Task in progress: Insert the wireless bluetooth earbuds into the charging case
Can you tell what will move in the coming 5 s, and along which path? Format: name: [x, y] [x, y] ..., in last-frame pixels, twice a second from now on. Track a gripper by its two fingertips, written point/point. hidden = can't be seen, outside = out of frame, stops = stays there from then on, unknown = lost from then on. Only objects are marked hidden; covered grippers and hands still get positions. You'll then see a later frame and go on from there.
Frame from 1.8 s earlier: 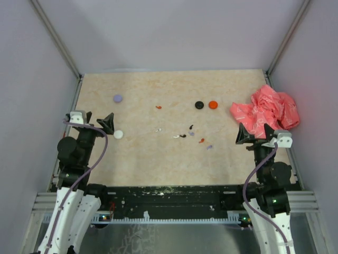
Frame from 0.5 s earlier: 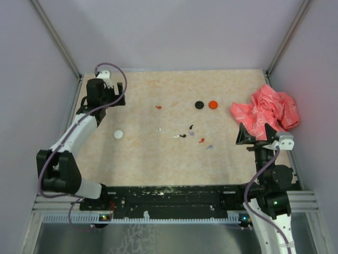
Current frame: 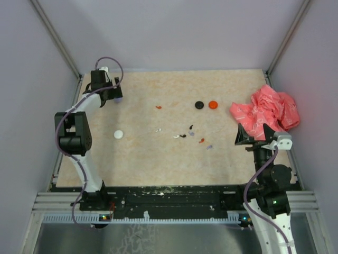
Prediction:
purple charging case: [118, 98] hidden hidden hidden hidden hidden hidden [162, 122] [167, 124] [168, 125] [170, 125]
robot's left gripper: [106, 96]/[121, 94] [110, 101]/[123, 99] [112, 100]/[121, 98] [114, 104]/[123, 104] [125, 97]/[134, 100] [139, 104]/[146, 111] [150, 110]/[154, 121] [162, 116]/[164, 127] [169, 118]/[169, 129] [171, 120]/[171, 131] [171, 121]/[171, 133]
robot's right gripper: [240, 122]/[264, 123] [241, 122]/[264, 123] [242, 122]/[265, 123] [242, 122]/[265, 123] [228, 119]/[250, 117] [214, 123]/[232, 120] [202, 124]/[216, 123] [180, 121]/[190, 115] [168, 126]/[174, 120] [166, 125]/[170, 121] [168, 124]/[169, 123]

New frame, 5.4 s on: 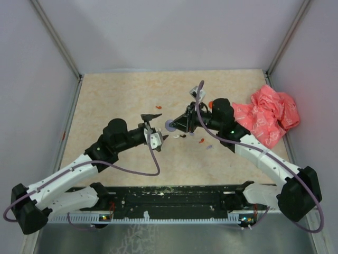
purple charging case: [171, 125] [173, 122] [171, 121] [168, 123] [164, 126] [163, 129] [162, 132] [161, 135] [161, 138] [160, 139] [158, 135]
robot's left gripper: [163, 115]/[168, 135] [159, 121]/[170, 137] [159, 121]/[163, 131] [163, 124]/[163, 132] [163, 126]/[163, 131] [163, 128]/[163, 133] [164, 133]/[164, 136] [162, 137]/[162, 141] [161, 139]/[161, 143] [160, 140]/[160, 144] [158, 136]/[159, 140]
robot's right gripper: [170, 124]/[172, 122] [173, 120]/[174, 118] [173, 119]/[174, 117] [168, 122]/[169, 119] [165, 125]/[166, 122] [163, 127]/[164, 125] [163, 131]/[163, 128] [162, 135]/[162, 132] [162, 137]/[162, 133] [163, 136]/[163, 133] [165, 130]/[167, 124]

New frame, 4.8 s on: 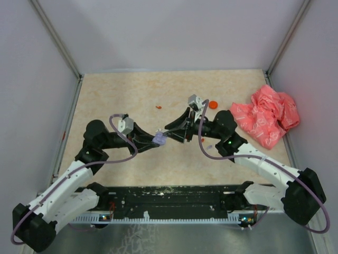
purple charging case: [160, 139] [156, 127] [153, 126] [152, 126] [152, 127] [152, 128] [152, 129] [152, 128] stops
purple earbud: [210, 147] [210, 147] [210, 147] [210, 147] [210, 147] [210, 147] hidden [208, 146] [197, 135] [187, 123] [176, 119]
robot's left gripper: [159, 141]/[159, 145] [155, 130]/[157, 133] [152, 129]/[154, 132] [150, 128]/[152, 131] [150, 129]/[152, 133] [150, 130]/[152, 133] [151, 131]/[153, 134] [151, 131]/[152, 134] [153, 133]/[154, 136] [154, 133]/[155, 136] [153, 126]/[155, 129]
robot's right gripper: [164, 132]/[165, 127] [178, 127]/[184, 123] [195, 136]/[203, 134] [208, 143]/[214, 143] [210, 144]/[214, 145] [209, 145]/[213, 145] [208, 145]/[212, 146] [207, 145]/[209, 145] [197, 135]/[198, 135] [186, 117]/[188, 117] [176, 109]/[177, 108]

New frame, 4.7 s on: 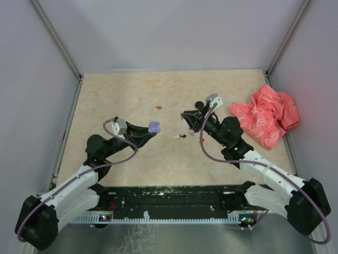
purple charging case: [154, 127] [154, 126] [153, 126] [153, 127] [152, 129] [151, 129] [151, 129] [150, 130] [150, 131] stops
purple earbud: [182, 118] [171, 120] [162, 122] [158, 125] [156, 128] [155, 128] [152, 131] [151, 132] [151, 134] stops
robot's left gripper: [153, 129]/[155, 132] [154, 125]/[155, 129] [153, 127]/[154, 131] [153, 129]/[154, 133] [153, 129]/[154, 134] [152, 130]/[153, 134] [151, 129]/[152, 134] [151, 131]/[152, 135] [149, 133]/[151, 136] stops
robot's right gripper: [182, 112]/[183, 112] [169, 113]/[170, 111] [160, 122]/[161, 120] [156, 125]/[157, 123] [155, 127]/[155, 125] [154, 128]/[154, 126] [154, 131]/[155, 125] [160, 128]/[164, 120] [175, 127]/[181, 122] [190, 131]/[195, 129] [190, 132]/[195, 131]

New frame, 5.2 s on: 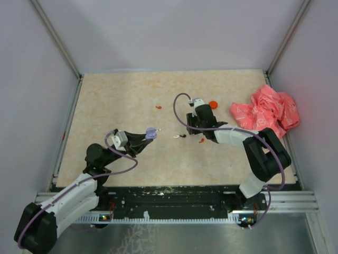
purple earbud: hidden hidden hidden hidden hidden [193, 137] hidden hidden hidden hidden [171, 117]
robot's right gripper: [188, 128]/[192, 127] [185, 130]/[189, 128] [185, 132]/[189, 130] [184, 135]/[188, 134] [187, 139]/[191, 138] [191, 133]/[195, 131] [192, 136]/[195, 134] [192, 136]/[195, 134] [191, 134]/[193, 133] [183, 120]/[185, 119] [171, 116]/[173, 115]

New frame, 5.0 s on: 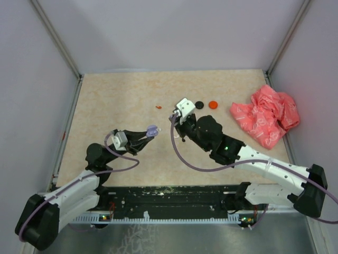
purple charging case: [152, 131] [152, 128] [151, 126] [150, 125] [148, 125] [148, 125] [146, 125] [146, 125] [148, 127] [151, 131] [152, 136]
purple earbud: [171, 117] [159, 119] [156, 118] [153, 121] [149, 124] [147, 125] [146, 125] [146, 125] [146, 125] hidden hidden
robot's left gripper: [151, 132]/[153, 136] [151, 129]/[153, 133] [150, 127]/[152, 131] [149, 126]/[151, 130] [149, 127]/[151, 130] [148, 127]/[150, 130] [147, 126]/[149, 129] [148, 126]/[149, 130] [148, 128]/[150, 132] [151, 133]/[152, 136] [153, 139]/[154, 142]
robot's right gripper: [170, 117]/[172, 115] [158, 119]/[160, 117] [155, 117]/[156, 115] [152, 120]/[154, 118] [146, 125]/[148, 123] [145, 125]/[147, 123] [144, 126]/[146, 124] [143, 127]/[145, 124] [142, 132]/[146, 125] [149, 129]/[154, 120] [155, 137]/[158, 129]

